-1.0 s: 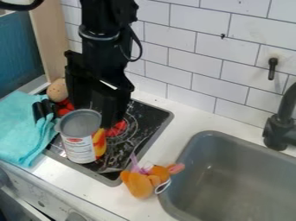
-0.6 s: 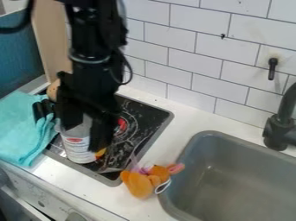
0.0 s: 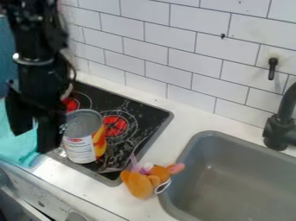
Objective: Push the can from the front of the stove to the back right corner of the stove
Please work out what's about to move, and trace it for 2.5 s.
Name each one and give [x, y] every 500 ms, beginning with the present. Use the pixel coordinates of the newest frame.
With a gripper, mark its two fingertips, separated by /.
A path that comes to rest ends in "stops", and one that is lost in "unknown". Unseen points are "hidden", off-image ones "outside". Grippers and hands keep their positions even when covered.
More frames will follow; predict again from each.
tin can with peach label: [84, 137] [84, 136] [97, 129] [125, 112] [136, 104] [137, 104]
black robot gripper: [19, 134]/[44, 153] [28, 149]/[50, 166] [64, 150]/[85, 166] [99, 136]/[122, 151] [104, 116]/[127, 129] [84, 111]/[107, 125]

